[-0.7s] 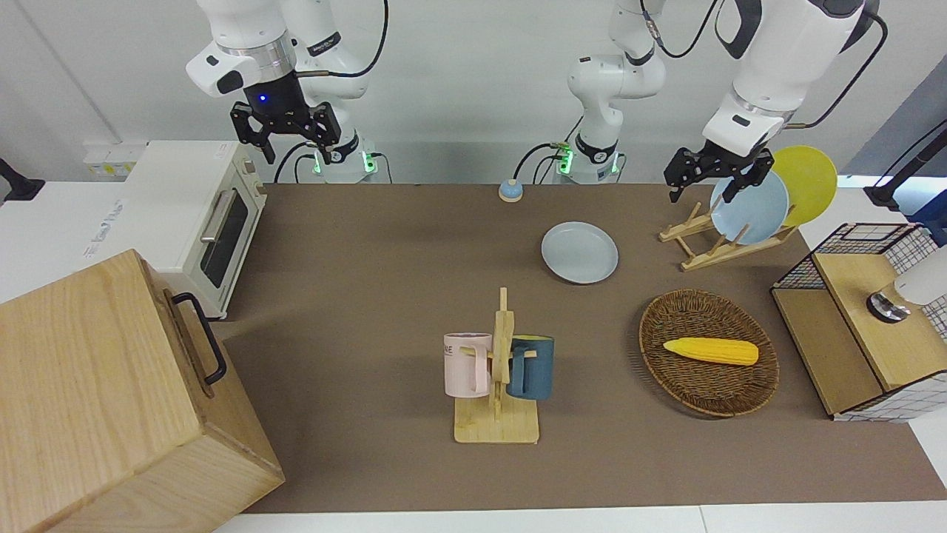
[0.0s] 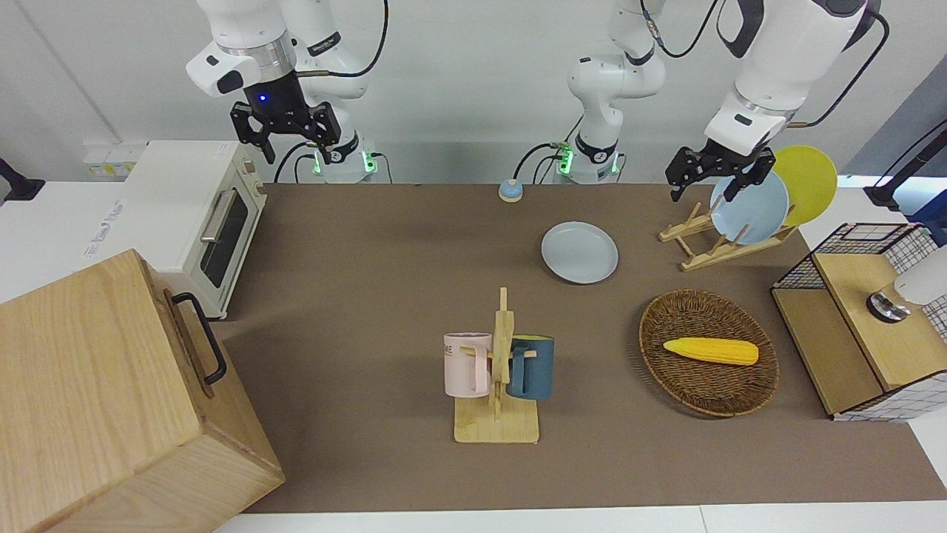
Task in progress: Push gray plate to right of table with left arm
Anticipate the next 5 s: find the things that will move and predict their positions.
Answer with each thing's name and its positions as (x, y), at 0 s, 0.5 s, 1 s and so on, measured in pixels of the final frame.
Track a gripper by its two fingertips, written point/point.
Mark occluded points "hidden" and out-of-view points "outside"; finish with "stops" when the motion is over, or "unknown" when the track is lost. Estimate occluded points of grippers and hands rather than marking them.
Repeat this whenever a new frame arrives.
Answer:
robot's left gripper: (675, 196)/(724, 196) (667, 191)/(715, 191) (657, 197)/(700, 196) (637, 226)/(675, 225) (621, 229)/(656, 228) (605, 239)/(636, 237) (598, 241)/(621, 240) (598, 243)/(620, 241) (604, 246)/(613, 245) (608, 246)/(609, 246) (602, 246)/(603, 246)

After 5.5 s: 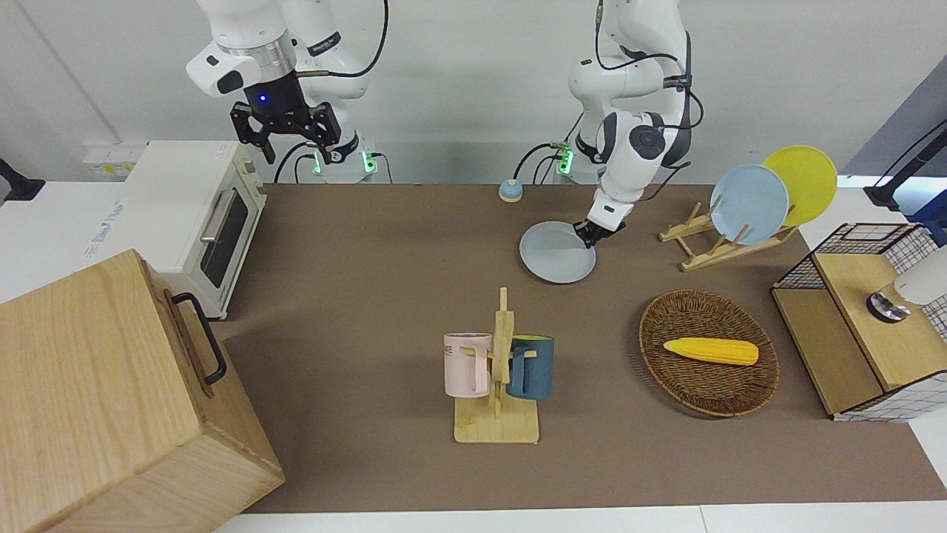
gray plate: (558, 252) (527, 249) (506, 250) (481, 254) (463, 255) (436, 257) (428, 259) stops
robot's left gripper: (584, 245)/(585, 245) (552, 243)/(553, 243) (529, 246)/(530, 246) (505, 246)/(506, 246) (485, 247)/(486, 246) (464, 247)/(464, 247) (456, 249)/(459, 248) (448, 251)/(467, 245) (475, 228)/(506, 214) (551, 229)/(587, 222) (617, 229)/(658, 228)

